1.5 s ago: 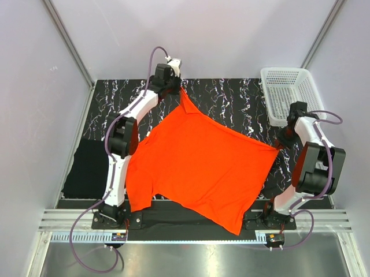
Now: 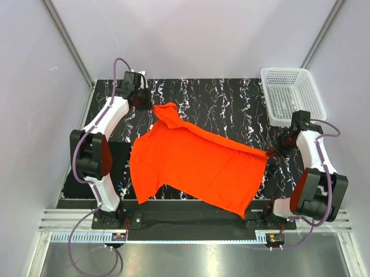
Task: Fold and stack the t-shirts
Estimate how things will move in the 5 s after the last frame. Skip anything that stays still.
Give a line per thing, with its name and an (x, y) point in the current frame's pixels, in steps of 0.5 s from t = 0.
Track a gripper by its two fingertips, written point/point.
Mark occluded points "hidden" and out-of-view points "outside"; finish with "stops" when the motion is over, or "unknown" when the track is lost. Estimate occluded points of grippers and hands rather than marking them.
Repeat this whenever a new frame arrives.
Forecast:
robot's left gripper: (152, 108)/(152, 108) (148, 116)/(148, 116) (135, 128)/(148, 126) (171, 112)/(182, 116) (165, 108)/(173, 112) (166, 111)/(172, 114) (167, 110)/(167, 110) (166, 110)/(166, 110) (161, 109)/(161, 109) (150, 105)/(150, 105) (156, 94)/(156, 94)
robot's right gripper: (267, 154)/(267, 154) (263, 165)/(263, 165) (260, 168)/(265, 173) (261, 152)/(267, 159) (260, 155)/(266, 161) (261, 157)/(265, 161) (265, 159)/(269, 163) (265, 155)/(269, 159) (266, 157)/(266, 157) (269, 163)/(269, 163) (270, 161)/(270, 161)

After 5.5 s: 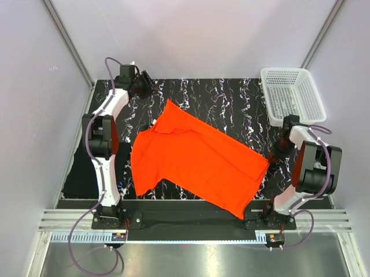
orange t-shirt: (196, 158) (196, 158) (196, 158) (196, 158) (196, 158) (197, 157) (197, 157) (198, 156) (198, 156) (196, 149) (195, 141)
robot's left gripper: (153, 93)/(158, 89) (134, 120)/(142, 116) (137, 136)/(145, 133) (138, 135)/(138, 135) (133, 134)/(133, 134) (125, 132)/(134, 128) (146, 135)/(155, 133) (148, 152)/(159, 149) (144, 164)/(154, 160) (153, 156)/(163, 152) (161, 148)/(171, 144)
robot's right gripper: (270, 162)/(270, 162) (270, 159)/(270, 159) (269, 158)/(269, 158) (269, 158)/(269, 158) (269, 159)/(269, 159) (271, 154)/(271, 154) (270, 150)/(273, 152) (261, 140)/(270, 146) (238, 159)/(243, 161) (235, 164)/(243, 167) (231, 153)/(239, 156)

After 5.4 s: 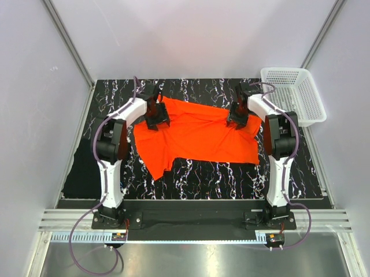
orange t-shirt: (194, 134) (194, 133) (194, 133) (194, 133) (194, 133) (196, 131) (197, 131) (198, 129) (200, 119) (195, 84) (189, 67)
robot's left gripper: (159, 130)/(169, 125) (145, 163)/(153, 159) (145, 178)/(153, 171) (151, 178)/(155, 174) (154, 173)/(154, 173) (150, 158)/(150, 158) (149, 155)/(149, 155) (148, 155)/(148, 155) (145, 100)/(145, 100) (132, 34)/(132, 34) (95, 8)/(95, 8)
robot's right gripper: (228, 126)/(236, 129) (241, 135)/(251, 140) (250, 155)/(257, 162) (254, 157)/(260, 164) (255, 157)/(262, 166) (253, 164)/(258, 172) (253, 160)/(257, 168) (256, 162)/(256, 162) (265, 128)/(265, 128) (276, 61)/(276, 61) (282, 47)/(282, 47)

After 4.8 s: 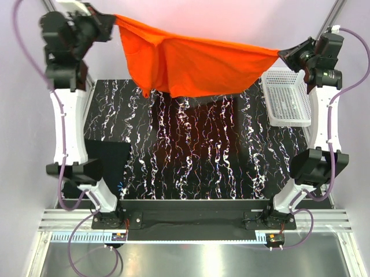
orange t-shirt: (191, 61) (186, 81) (188, 110) (178, 163) (205, 169) (213, 167) (213, 168) (213, 168) (212, 167) (208, 162) (205, 159)
robot's left gripper: (113, 15)/(113, 15) (90, 15)/(90, 15) (81, 46)/(81, 46) (71, 64)/(71, 64) (169, 98)/(169, 98) (174, 90)/(174, 90) (159, 86)/(172, 89) (149, 143)/(157, 143) (155, 156)/(160, 155) (141, 140)/(146, 139) (153, 136)/(160, 135)
robot's right gripper: (280, 53)/(280, 53) (289, 44)/(289, 44) (299, 73)/(299, 73) (295, 100)/(295, 100) (277, 133)/(277, 133) (283, 138)/(283, 138) (283, 133)/(287, 137) (261, 124)/(270, 130) (225, 145)/(234, 149) (225, 150)/(235, 154) (228, 146)/(239, 149)

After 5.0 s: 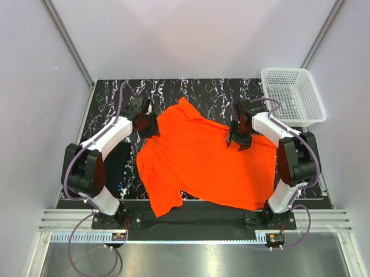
robot's left gripper: (152, 137)/(159, 135) (157, 142)/(164, 140) (154, 147)/(161, 145) (154, 150)/(161, 148) (154, 151)/(160, 150) (152, 151)/(159, 149) (152, 149)/(159, 148) (159, 139)/(165, 137) (159, 144)/(165, 141) stops
robot's right gripper: (229, 147)/(239, 150) (208, 120)/(218, 123) (189, 117)/(195, 120) (189, 119)/(193, 122) (189, 117)/(189, 117) (205, 106)/(205, 106) (209, 95)/(212, 99) (203, 89)/(203, 89) (192, 107)/(192, 107) (195, 107)/(195, 107) (199, 104)/(199, 104)

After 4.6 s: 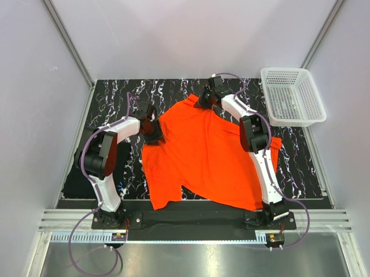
orange t-shirt: (209, 155) (209, 155) (209, 154) (208, 153) (208, 153) (203, 150) stops
robot's left gripper: (159, 144)/(165, 142) (158, 145)/(165, 142) (158, 145)/(164, 142) (157, 147)/(163, 144) (159, 136)/(165, 133) (151, 132)/(157, 129) (142, 129)/(148, 126) (158, 152)/(164, 150) (156, 157)/(163, 155) stops
robot's right gripper: (195, 107)/(195, 107) (199, 104)/(199, 104) (200, 104)/(200, 104) (219, 87)/(219, 87) (212, 89)/(215, 91) (234, 112)/(244, 117) (249, 130)/(256, 133) (248, 139)/(255, 141) (253, 139)/(259, 140) (256, 119)/(264, 119) (236, 128)/(246, 128)

